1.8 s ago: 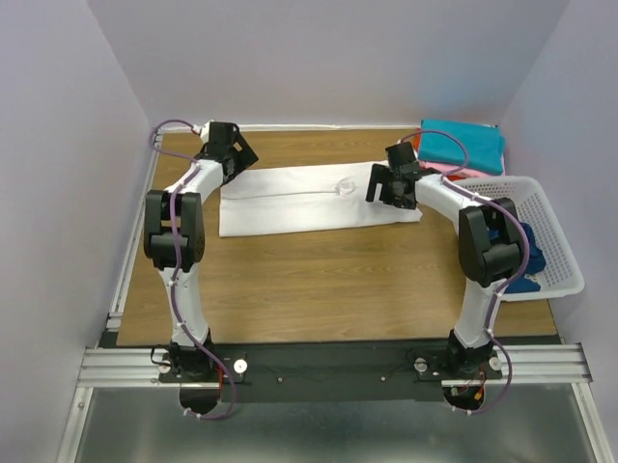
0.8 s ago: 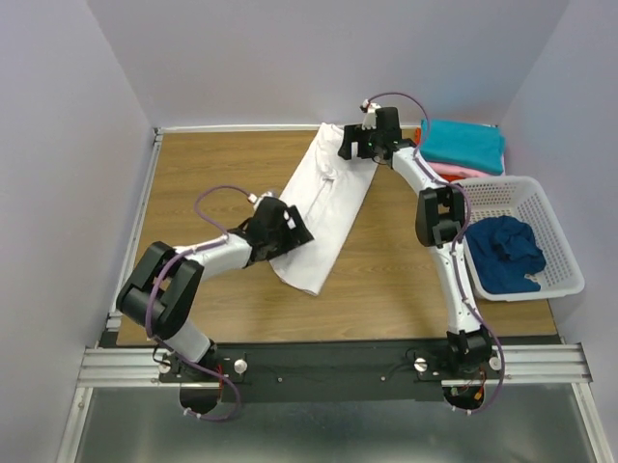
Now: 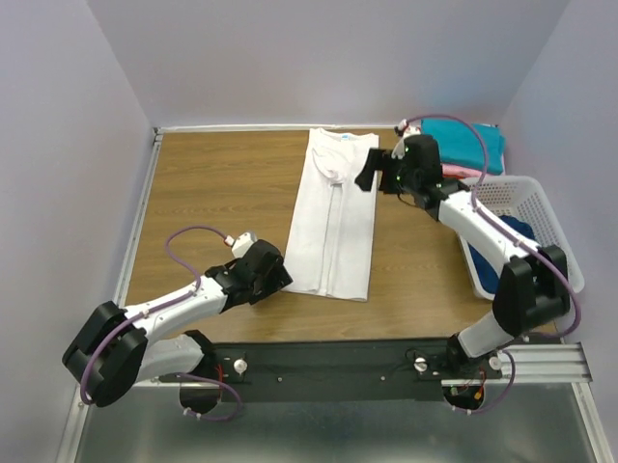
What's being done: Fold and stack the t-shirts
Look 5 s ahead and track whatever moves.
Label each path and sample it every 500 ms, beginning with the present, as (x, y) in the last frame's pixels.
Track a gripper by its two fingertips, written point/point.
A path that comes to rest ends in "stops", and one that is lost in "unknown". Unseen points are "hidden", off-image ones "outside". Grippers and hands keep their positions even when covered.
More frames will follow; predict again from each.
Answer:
white t-shirt: (333, 217) (333, 217) (333, 217) (333, 217) (334, 215) (334, 209) (331, 206) (330, 205) (329, 207) (326, 215) (324, 217)
robot's left gripper: (268, 291)/(290, 279) (284, 286)/(284, 286) (283, 288)/(283, 288) (284, 288)/(284, 288) (291, 269)/(291, 269) (292, 240)/(292, 240) (294, 215)/(294, 215) (292, 222)/(292, 222) (291, 225)/(291, 225) (271, 242)/(271, 242) (271, 222)/(271, 222)
robot's right gripper: (355, 181)/(383, 183) (353, 252)/(380, 255) (357, 304)/(380, 302) (367, 308)/(367, 308) (363, 285)/(363, 285) (366, 254)/(366, 254) (352, 242)/(357, 240) (315, 293)/(327, 276) (322, 289)/(322, 289) (310, 305)/(310, 305) (326, 280)/(326, 280)

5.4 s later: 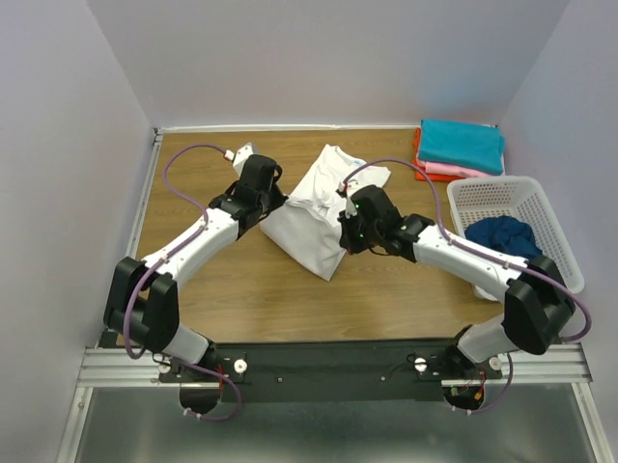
white t-shirt: (321, 210) (322, 206) (323, 205) (324, 205) (326, 204) (326, 204) (321, 218) (305, 236) (300, 236) (302, 229) (306, 224)
robot's left gripper: (281, 195)/(281, 195) (283, 182)/(283, 182) (274, 183)/(299, 175) (251, 207)/(278, 196) (254, 233)/(271, 225) (266, 227)/(267, 226) (262, 233)/(262, 233) (241, 211)/(241, 211) (245, 197)/(245, 197) (261, 178)/(261, 178) (284, 168)/(284, 168)
robot's right gripper: (342, 243)/(342, 243) (348, 219)/(349, 218) (343, 216)/(366, 207) (315, 249)/(335, 229) (314, 272)/(329, 254) (321, 270)/(330, 259) (322, 275)/(324, 273) (305, 283)/(305, 282) (313, 263)/(313, 263) (333, 239)/(333, 239) (350, 227)/(351, 227)

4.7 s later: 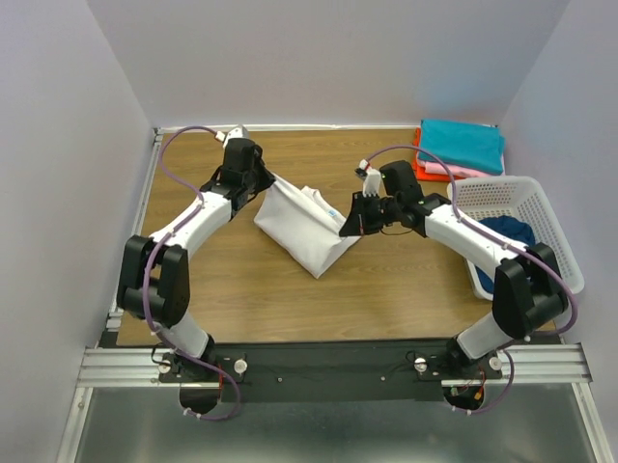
white t-shirt: (304, 226) (307, 223) (309, 221) (311, 219) (311, 219) (314, 222) (317, 225) (319, 232) (320, 239) stops
robot's left gripper: (270, 175)/(270, 175) (288, 169)/(288, 169) (295, 177)/(295, 177) (281, 170)/(308, 163) (269, 175)/(297, 168) (286, 187)/(312, 183) (290, 224)/(314, 220) (300, 251)/(325, 249) (284, 226)/(310, 219) (278, 233)/(304, 226) (263, 194)/(291, 187)
robot's right gripper: (340, 234)/(341, 234) (355, 224)/(356, 224) (359, 229)/(363, 229) (356, 227)/(378, 228) (354, 219)/(375, 217) (327, 223)/(347, 219) (320, 230)/(341, 228) (326, 224)/(349, 220) (333, 241)/(353, 240) (338, 252)/(361, 252) (350, 218)/(377, 216)

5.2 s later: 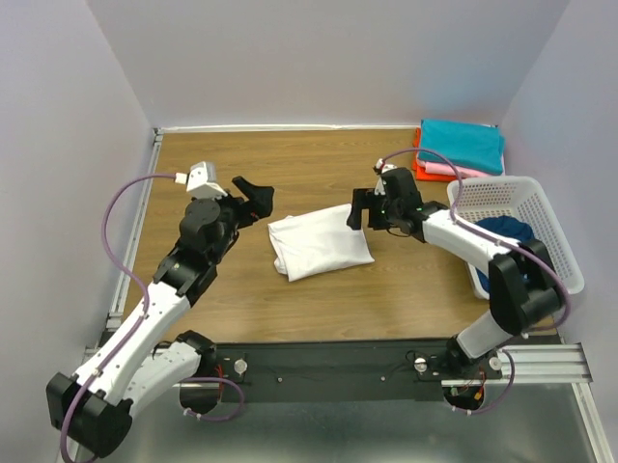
white t-shirt: (321, 242) (321, 242) (318, 243) (341, 216) (374, 179) (404, 144) (418, 123) (427, 106) (442, 107) (452, 123) (453, 130)
robot's left gripper: (243, 198)/(271, 188) (234, 237)/(262, 225) (233, 241)/(260, 228) (230, 242)/(257, 229) (226, 243)/(253, 229) (224, 244)/(251, 229) (223, 242)/(250, 227) (223, 242)/(250, 226) (225, 243)/(252, 227) (228, 241)/(255, 226) (230, 238)/(257, 223)
robot's right gripper: (348, 223)/(375, 221) (345, 231)/(368, 229) (346, 231)/(348, 231) (369, 206)/(369, 206) (397, 155)/(397, 155) (431, 119)/(431, 119) (429, 103)/(429, 103) (437, 85)/(437, 85) (462, 82)/(462, 82) (484, 104)/(484, 104) (482, 121)/(512, 125)

